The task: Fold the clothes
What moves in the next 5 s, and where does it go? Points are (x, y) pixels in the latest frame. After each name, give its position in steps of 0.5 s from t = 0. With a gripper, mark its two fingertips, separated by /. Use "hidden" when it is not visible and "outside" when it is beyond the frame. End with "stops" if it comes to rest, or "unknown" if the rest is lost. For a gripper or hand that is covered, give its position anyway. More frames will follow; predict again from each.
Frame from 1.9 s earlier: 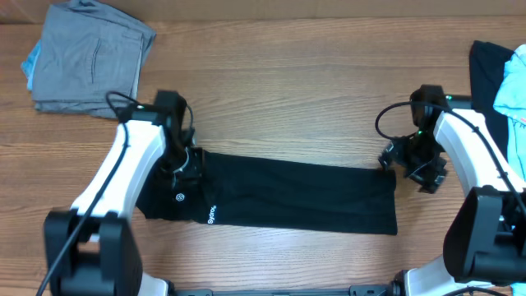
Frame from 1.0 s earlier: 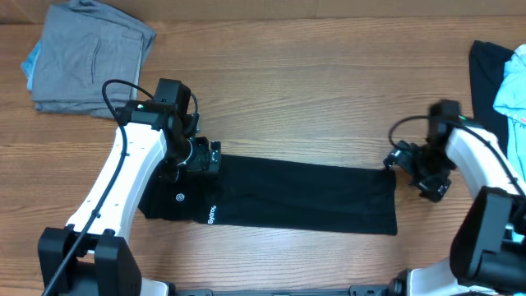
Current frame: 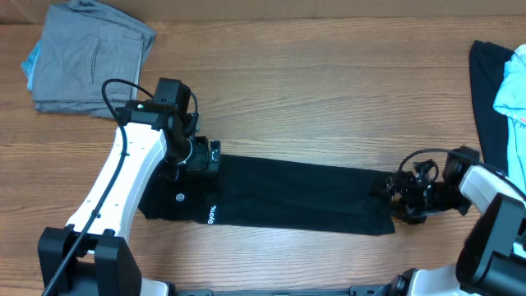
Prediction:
black shirt: (263, 192) (264, 191) (276, 188) (282, 186) (271, 186) (265, 186) stops
robot's right gripper: (373, 194)/(383, 208) (382, 198)/(382, 199) (420, 173)/(421, 173) (403, 171)/(403, 171) (344, 172)/(345, 172) (294, 186)/(311, 191) (330, 178)/(372, 190) (325, 197)/(356, 206) (331, 199)/(355, 206) (343, 200)/(343, 200) (311, 151)/(329, 159)

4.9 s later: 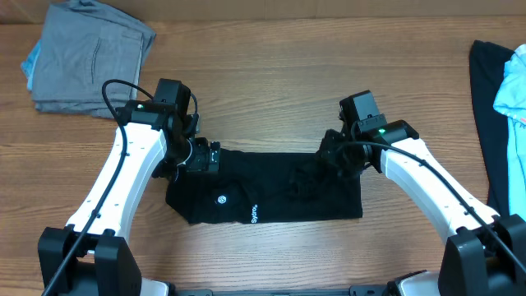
robot's right gripper: (320, 159)/(325, 161) (311, 153)/(344, 168) (311, 171)/(346, 182) (291, 186)/(323, 193) (313, 187)/(315, 187) (342, 190)/(342, 190) (323, 191)/(326, 191) (283, 202)/(321, 199) (312, 171)/(322, 172) (304, 174)/(306, 174) (298, 167)/(314, 168)

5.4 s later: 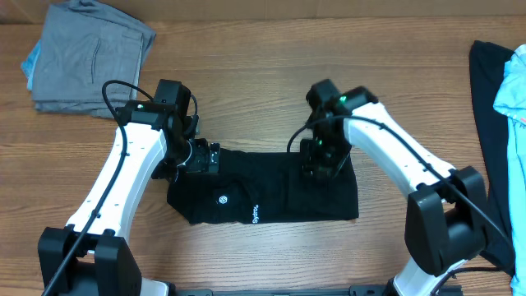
black shirt: (263, 186) (263, 186) (263, 186) (263, 186) (264, 186) (265, 187) (251, 184) (233, 180) (215, 176) (229, 175) (240, 177)
robot's left gripper: (175, 174)/(216, 169) (175, 174)/(216, 170) (177, 164)/(217, 160) (159, 169)/(190, 159) (167, 180)/(196, 172) (179, 180)/(208, 175) (199, 180)/(228, 178) (214, 180)/(215, 180) (158, 161)/(159, 161) (202, 142)/(203, 142) (250, 155)/(262, 157)
robot's right gripper: (303, 178)/(317, 179) (287, 205)/(298, 205) (281, 170)/(321, 171) (294, 150)/(336, 151) (295, 149)/(337, 147) (295, 147)/(337, 146) (295, 149)/(337, 147) (296, 149)/(337, 148) (287, 148)/(326, 147) (279, 180)/(313, 181) (277, 180)/(311, 182)

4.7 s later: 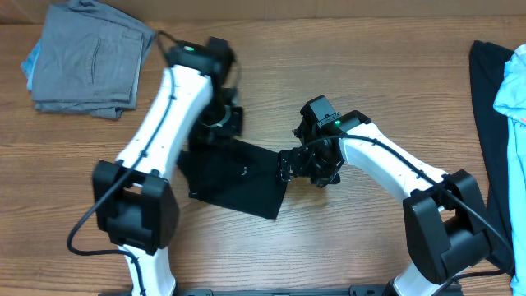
black shirt: (233, 174) (244, 178) (249, 179) (248, 178) (248, 178) (248, 178) (248, 178) (257, 176) stops
robot's left gripper: (228, 147)/(228, 147) (253, 158)/(273, 161) (251, 150)/(277, 152) (171, 121)/(206, 112) (167, 153)/(202, 145) (167, 157)/(202, 149) stops
robot's right gripper: (278, 180)/(312, 182) (278, 180)/(312, 182) (323, 144)/(356, 159) (273, 157)/(308, 161) (245, 171)/(278, 169) (257, 169)/(269, 168) (276, 170)/(277, 170) (304, 166)/(323, 167) (310, 169)/(342, 172) (258, 204)/(289, 189) (269, 206)/(275, 203)

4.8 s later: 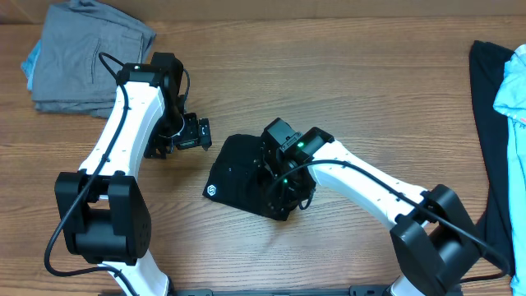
black shirt: (257, 176) (262, 178) (263, 178) (263, 178) (263, 178) (263, 178) (263, 178) (267, 179) (284, 177) (297, 174) (297, 174)
robot's left gripper: (165, 157)/(204, 148) (165, 157)/(204, 148) (165, 158)/(204, 149) (165, 157)/(204, 148) (165, 157)/(204, 148) (165, 157)/(204, 148) (165, 155)/(205, 146) (165, 155)/(205, 146) (184, 145)/(221, 135) (203, 144)/(241, 139) (203, 145)/(240, 140)
robot's right gripper: (268, 210)/(283, 204) (293, 215)/(296, 214) (304, 189)/(330, 187) (269, 162)/(293, 160) (298, 162)/(308, 162) (339, 166)/(339, 166) (275, 126)/(280, 126) (272, 166)/(277, 167) (313, 159)/(321, 161) (305, 150)/(314, 151) (309, 194)/(318, 196)

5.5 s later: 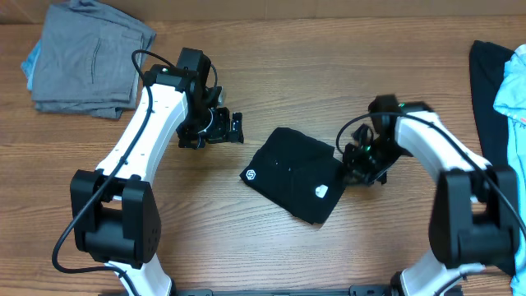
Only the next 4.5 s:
black shirt: (297, 174) (297, 174) (297, 174) (297, 175) (297, 175) (299, 176) (301, 177) (239, 117) (168, 81) (136, 49)
robot's left gripper: (203, 145)/(240, 140) (204, 142)/(241, 137) (204, 142)/(241, 137) (208, 138)/(244, 134) (247, 134)/(279, 135) (269, 156)/(294, 156) (282, 157)/(284, 157) (217, 102)/(219, 102) (149, 65)/(151, 66) (110, 34)/(113, 35)
robot's right gripper: (338, 183)/(343, 185) (319, 154)/(334, 159) (309, 211)/(323, 217) (348, 199)/(367, 207) (340, 164)/(378, 180) (340, 163)/(378, 180) (340, 163)/(378, 179) (334, 165)/(372, 180) (334, 170)/(373, 187) (336, 176)/(375, 193)

